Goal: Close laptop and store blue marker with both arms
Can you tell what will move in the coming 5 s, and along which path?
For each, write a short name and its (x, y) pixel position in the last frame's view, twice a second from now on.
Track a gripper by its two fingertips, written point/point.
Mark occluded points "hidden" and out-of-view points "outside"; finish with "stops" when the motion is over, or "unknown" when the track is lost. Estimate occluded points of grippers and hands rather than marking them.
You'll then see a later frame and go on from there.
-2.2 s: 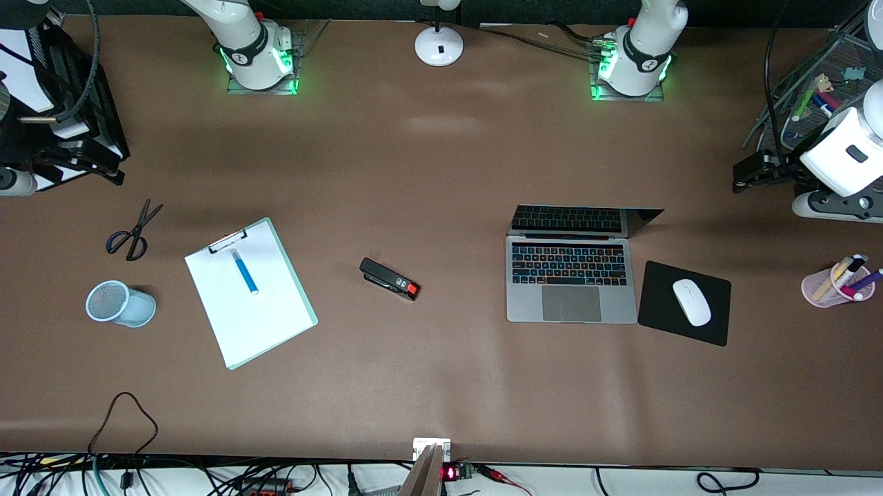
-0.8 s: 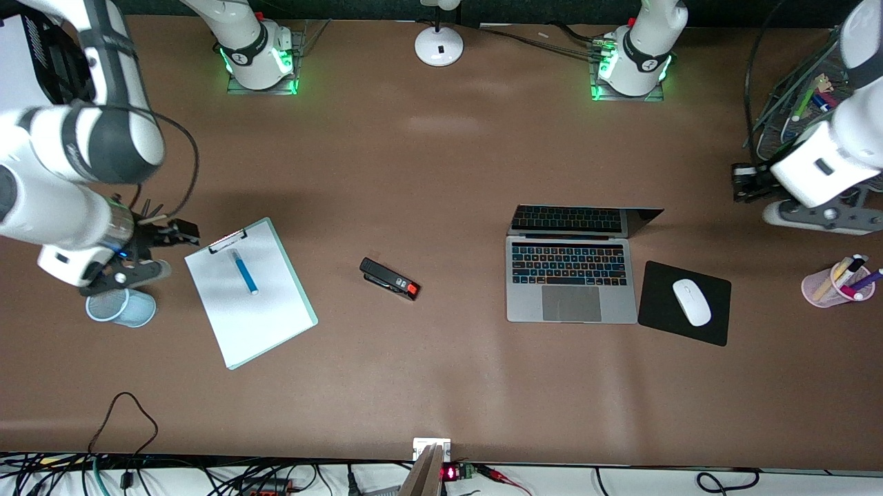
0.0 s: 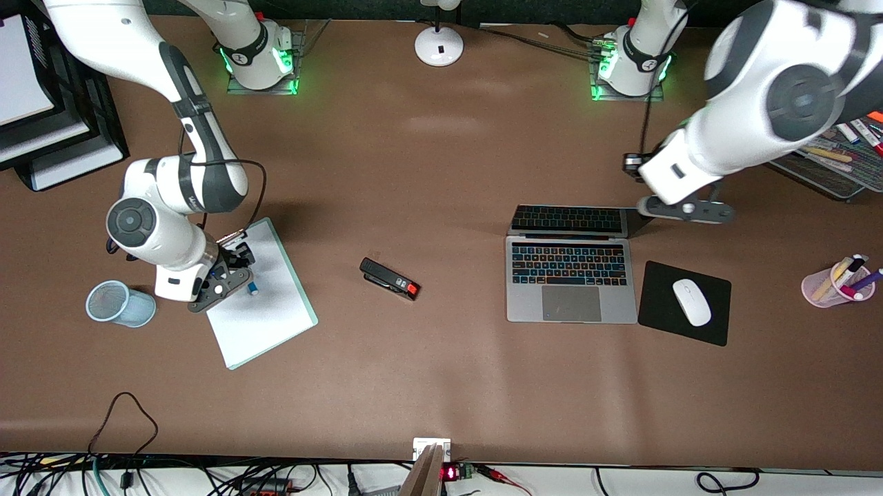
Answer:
blue marker: (244, 271) hidden hidden hidden hidden (181, 274) (133, 279) (109, 291) (101, 305) (110, 304) (119, 302)
robot's left gripper: (639, 177)/(639, 177) (607, 171)/(607, 171) (587, 189)/(587, 189) (581, 225)/(582, 225) (585, 258)/(585, 258) (578, 286)/(578, 286) (576, 302)/(576, 302) (571, 306)/(571, 306) (570, 306)/(571, 306) (580, 292)/(581, 292) (595, 230)/(609, 232)
robot's right gripper: (226, 285)/(246, 272) (237, 288)/(252, 277) (240, 291)/(254, 281) (245, 293)/(253, 288) (246, 293)/(252, 288) (202, 297)/(209, 293) (136, 285)/(143, 279) (99, 286)/(104, 279) (97, 312)/(103, 305) (108, 316)/(114, 308) (103, 309)/(114, 293)

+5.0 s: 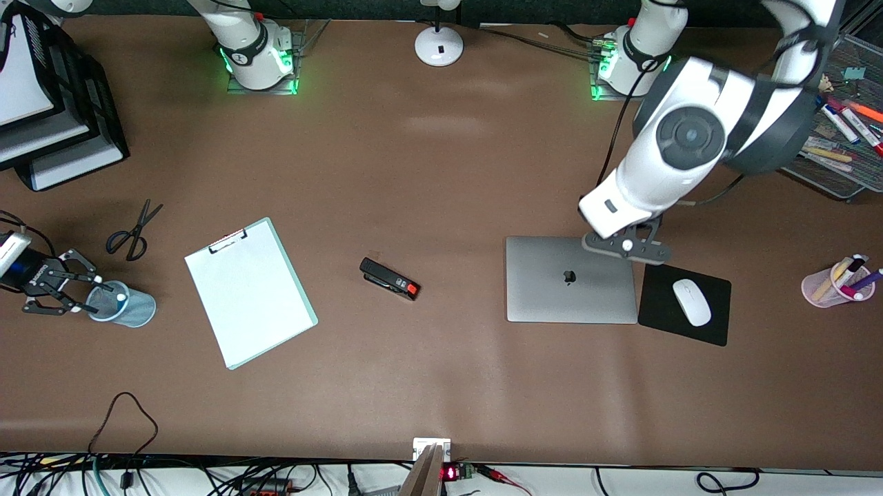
robot's left gripper: (596, 224)/(613, 228) (599, 185)/(652, 195) (666, 144)/(727, 151) (733, 150)/(790, 152) (744, 148)/(801, 149) (739, 147)/(796, 149) (740, 147)/(796, 149) (740, 147)/(796, 148) (738, 146)/(795, 147) (738, 145)/(794, 147) (733, 150)/(789, 152)
robot's right gripper: (101, 310)/(114, 292) (102, 324)/(126, 286) (103, 314)/(137, 281) (112, 231)/(156, 217) (101, 178)/(150, 175) (80, 154)/(132, 154) (66, 153)/(121, 153) (72, 156)/(125, 156) stops

